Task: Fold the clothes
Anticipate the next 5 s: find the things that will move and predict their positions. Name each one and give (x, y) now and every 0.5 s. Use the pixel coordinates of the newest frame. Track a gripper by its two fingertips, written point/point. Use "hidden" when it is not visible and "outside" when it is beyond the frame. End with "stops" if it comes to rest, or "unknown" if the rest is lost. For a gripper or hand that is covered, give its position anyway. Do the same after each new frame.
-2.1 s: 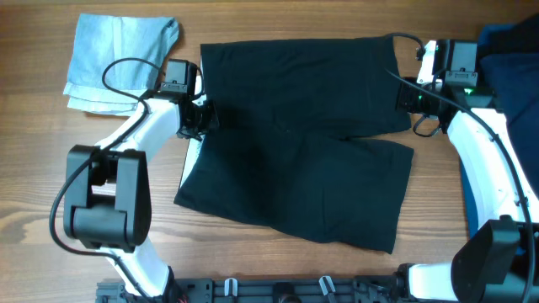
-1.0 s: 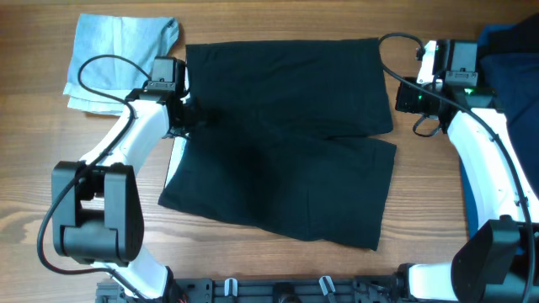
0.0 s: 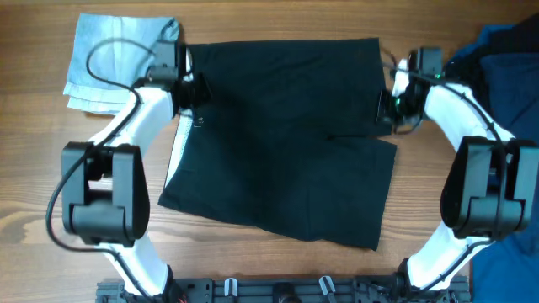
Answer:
black shorts: (283, 139) (283, 139) (283, 139) (283, 139) (283, 139) (283, 138) (282, 136) (282, 136) (282, 136) (281, 136) (274, 108)
robot's left gripper: (203, 90)/(204, 90) (172, 84)/(172, 84) (164, 142)/(164, 142) (168, 136)/(175, 132) (170, 136)/(179, 132) (170, 137)/(179, 132) (162, 159)/(183, 147) (165, 201)/(182, 186) (167, 211)/(183, 198) (174, 210)/(174, 210) (148, 145)/(148, 145)
robot's right gripper: (380, 110)/(380, 111) (389, 94)/(389, 94) (387, 174)/(387, 174) (377, 223)/(394, 236) (364, 229)/(378, 242) (361, 235)/(376, 249) (369, 216)/(370, 216) (369, 212)/(369, 212) (369, 212)/(369, 212) (372, 208)/(372, 208) (384, 148)/(384, 148)

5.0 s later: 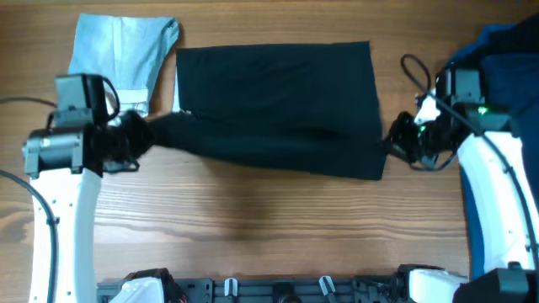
black shorts: (274, 108) (271, 98) (269, 91) (271, 89) (289, 95) (312, 104) stops
robot's left gripper: (148, 145)/(148, 145) (154, 71)/(154, 71) (167, 51)/(167, 51) (178, 56)/(202, 46) (175, 82)/(182, 79) (181, 86)/(189, 83) (204, 110)/(225, 104) (204, 109)/(225, 103) (204, 109)/(225, 103) (225, 38)/(227, 38) (230, 55)/(230, 55)
robot's right gripper: (384, 148)/(384, 148) (390, 74)/(390, 74) (369, 52)/(369, 53) (349, 41)/(376, 48) (329, 94)/(329, 94) (386, 140)/(386, 140) (382, 101)/(382, 101) (334, 86)/(335, 86) (338, 45)/(339, 45) (383, 59)/(385, 59) (381, 73)/(385, 73)

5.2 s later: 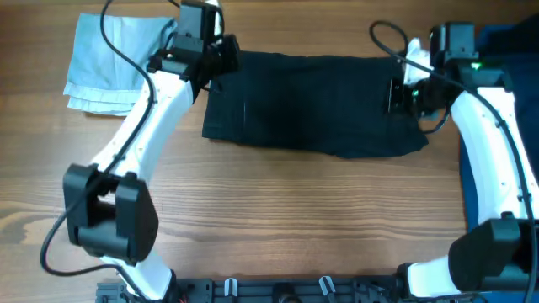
black shorts: (312, 104) (312, 104) (312, 104) (314, 104) (314, 104) (314, 104) (313, 104) (306, 103) (299, 102) (291, 102) (282, 105)
robot's left gripper: (230, 52)/(231, 51) (240, 114)/(243, 114) (240, 115)/(243, 115) (238, 111)/(239, 111) (184, 96)/(217, 86) (198, 130)/(228, 118) (210, 135)/(239, 126) (227, 131)/(227, 130) (206, 95)/(207, 95) (195, 101)/(196, 101) (191, 113)/(192, 113)
robot's right gripper: (382, 107)/(383, 107) (377, 166)/(377, 166) (367, 136)/(367, 136) (371, 148)/(372, 148) (335, 112)/(341, 112) (322, 117)/(326, 116) (320, 122)/(323, 122) (320, 123)/(320, 123) (283, 124)/(283, 124) (279, 128)/(279, 128) (267, 118)/(267, 118)

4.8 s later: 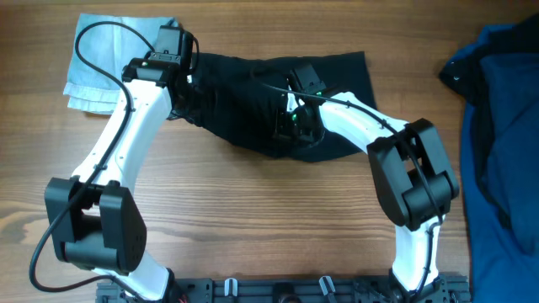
black shorts: (285, 104) (280, 107) (280, 107) (280, 106) (280, 104) (301, 110) (306, 113) (307, 114) stops
robot's left gripper: (193, 106)/(194, 106) (194, 115)/(194, 115) (194, 115)/(195, 115) (194, 113)/(195, 113) (190, 83)/(191, 83) (259, 95)/(260, 96) (308, 104)/(309, 105) (302, 101)/(302, 101) (307, 111)/(319, 118) (269, 80)/(290, 86) (274, 80)/(292, 86)
robot's right gripper: (273, 138)/(273, 138) (261, 86)/(262, 86) (258, 76)/(258, 76) (273, 76)/(274, 76) (354, 136)/(354, 136) (353, 139)/(353, 139) (347, 141)/(347, 141) (343, 139)/(349, 141) (393, 127)/(406, 133) (362, 105)/(362, 105) (345, 154)/(345, 154)

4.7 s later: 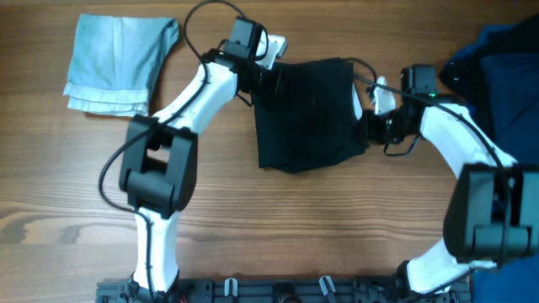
black shorts: (310, 115) (310, 115) (310, 115) (310, 115) (310, 115) (292, 110) (280, 99) (280, 99) (276, 99) (268, 99) (264, 99)
robot's left gripper: (274, 81)/(291, 85) (274, 57)/(296, 62) (289, 123)/(290, 123) (290, 153)/(290, 153) (298, 150)/(298, 150) (242, 145)/(245, 144) (211, 66)/(221, 64) (303, 119)/(308, 119) (272, 154)/(278, 155) (201, 114)/(240, 101) (206, 137)/(242, 123)
robot's right gripper: (351, 132)/(351, 132) (351, 123)/(352, 123) (335, 73)/(337, 73) (354, 51)/(366, 51) (402, 45)/(435, 55) stops

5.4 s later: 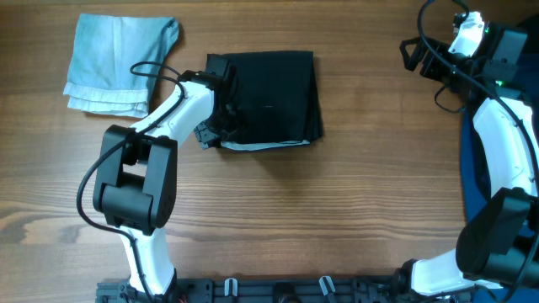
black shorts: (264, 99) (251, 74) (141, 43) (109, 44) (104, 50) stops
robot's left gripper: (215, 143)/(242, 132) (200, 88)/(202, 88) (103, 49)/(105, 48) (76, 80)/(83, 76) (13, 35)/(52, 6) (130, 53)/(171, 51) (130, 58)/(169, 65) (129, 63)/(167, 72) (129, 65)/(163, 73) (151, 59)/(167, 64) (136, 60)/(171, 75)

